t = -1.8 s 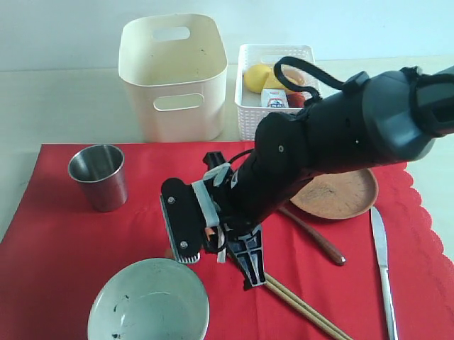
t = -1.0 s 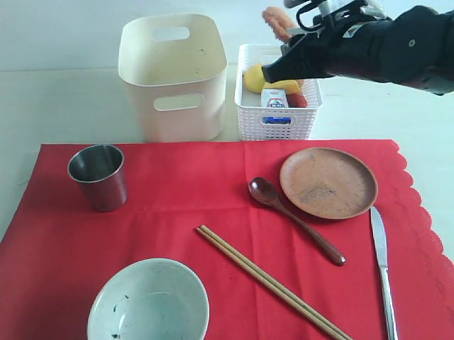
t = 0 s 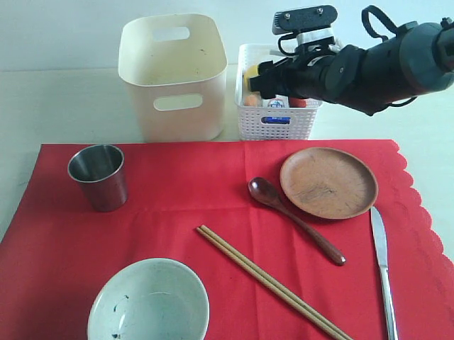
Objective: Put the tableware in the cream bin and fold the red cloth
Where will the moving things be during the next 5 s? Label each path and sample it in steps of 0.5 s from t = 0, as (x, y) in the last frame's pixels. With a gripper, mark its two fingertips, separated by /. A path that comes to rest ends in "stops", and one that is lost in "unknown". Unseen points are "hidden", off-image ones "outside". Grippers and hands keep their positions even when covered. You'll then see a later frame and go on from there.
steel cup: (98, 178) (98, 178) (98, 178) (98, 178) (98, 178) (98, 178) (98, 178) (95, 169) (85, 109) (113, 102) (141, 94)
robot's right gripper: (260, 79)/(302, 72) (259, 58)/(280, 55) (159, 77)/(160, 76) (77, 120)/(96, 110) (38, 159)/(94, 111) (54, 171)/(108, 126) (67, 186)/(116, 141) (76, 184)/(113, 149) (54, 105)/(98, 68) outside (145, 22)/(190, 10)

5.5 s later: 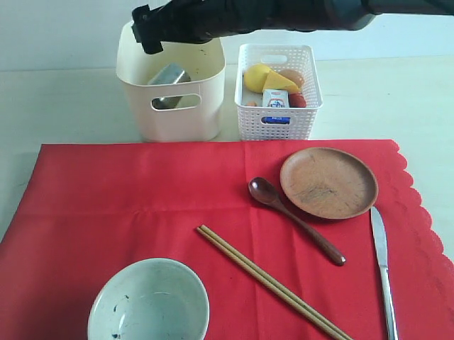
steel cup: (169, 86) (165, 86) (160, 86) (160, 86) hidden (160, 86) (160, 86) (160, 86) (160, 86) hidden (160, 86)
pale green bowl: (149, 303) (149, 303) (149, 303) (149, 303) (149, 303) (149, 303) (149, 303) (141, 305) (126, 292) (122, 118) (159, 47)
robot's right gripper: (138, 32)/(197, 15) (172, 48)/(194, 37) (210, 90)/(211, 90) (229, 108)/(230, 108) (180, 188)/(181, 186) (161, 251)/(191, 214) (142, 300)/(168, 259) (162, 281)/(165, 275) (144, 250)/(146, 246) (150, 82)/(153, 79) (183, 24)/(197, 24)

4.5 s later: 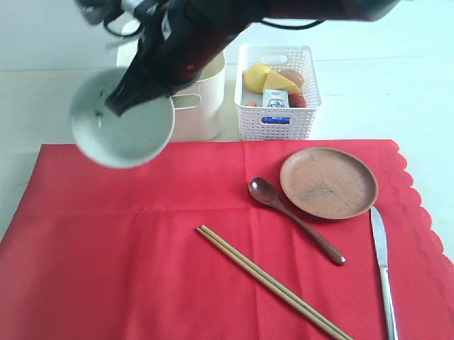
steel cup: hidden (160, 86) (179, 77) (192, 75) (194, 74) (194, 74) (194, 74) (194, 74) (194, 74) hidden (194, 74)
pale green bowl: (122, 118) (159, 47) (171, 95) (173, 105) (173, 105) (173, 105) (173, 105) (173, 105) (173, 105) hidden (173, 105)
wooden chopstick: (271, 285) (271, 285) (271, 285) (271, 285) (271, 285) (271, 285) (271, 285) (270, 282) (255, 242) (195, 112) (177, 35)
wooden chopstick: (277, 283) (277, 283) (277, 283) (277, 283) (277, 283) (277, 283) (277, 283) (276, 280) (260, 240) (201, 110) (182, 34)
robot's right gripper: (150, 82)/(153, 79) (183, 24)/(197, 24) (212, 42)/(229, 37) (255, 45)/(255, 45) (281, 12)/(281, 12) (296, 164)/(296, 164) (252, 278)/(276, 258) (249, 281)/(268, 262) (239, 244)/(248, 236) (178, 119)/(188, 112) outside

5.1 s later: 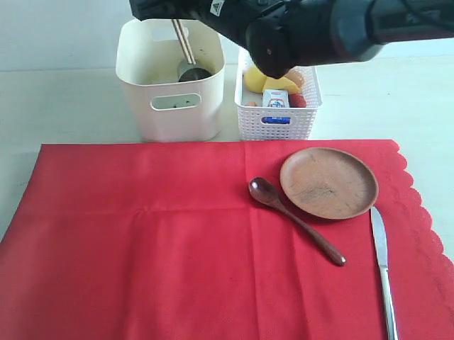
wooden chopstick: (175, 23) (180, 38) (156, 72) stops
wooden chopstick: (180, 22) (186, 38) (170, 76) stops
robot's right gripper: outside outside (159, 11)/(192, 6) (192, 14)/(193, 14) (246, 55)/(247, 55) (309, 76)/(310, 76) (366, 112)/(367, 112) (369, 155)/(370, 155) (384, 180)/(385, 180) (373, 192)/(373, 192) (308, 212)/(314, 211)

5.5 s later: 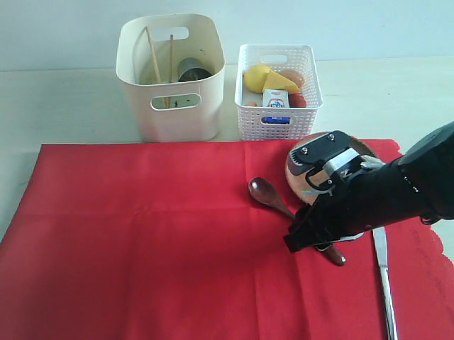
dark wooden spoon: (296, 220) (292, 223) (237, 149) (182, 75) stops
robot's right gripper: (291, 235)/(316, 221) (295, 234)/(302, 230) (223, 47)/(231, 44) (175, 28)/(204, 29) (207, 36)/(211, 35) (350, 99)/(350, 99) (372, 128)/(372, 128) (366, 138)/(366, 138) (352, 145)/(385, 142) (352, 147)/(385, 144) (346, 170)/(377, 165)

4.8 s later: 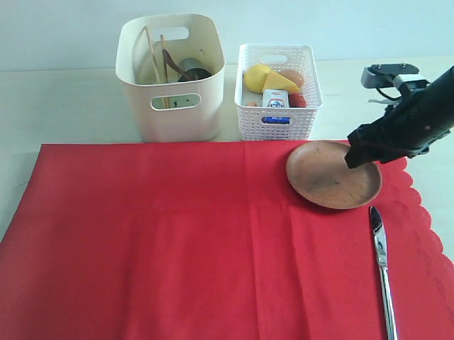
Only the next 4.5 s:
wooden chopstick: (156, 72) (156, 72) (156, 72) (156, 72) (156, 72) (156, 72) (156, 72) (144, 59) stops
dark wooden spoon: (184, 75) (184, 75) (184, 75) (184, 75) (184, 75) (184, 75) (184, 75) (173, 72) stops
brown wooden plate: (334, 174) (326, 179) (322, 175) (300, 158) (245, 76) (209, 53) (184, 70) (172, 87) stops
robot's right gripper: (346, 163)/(377, 159) (355, 166)/(361, 166) (354, 150)/(358, 150) (334, 131)/(336, 131) (292, 31)/(294, 32) outside (212, 12)/(222, 17) (222, 29)/(245, 34) (316, 67)/(317, 67) (370, 184)/(370, 184)

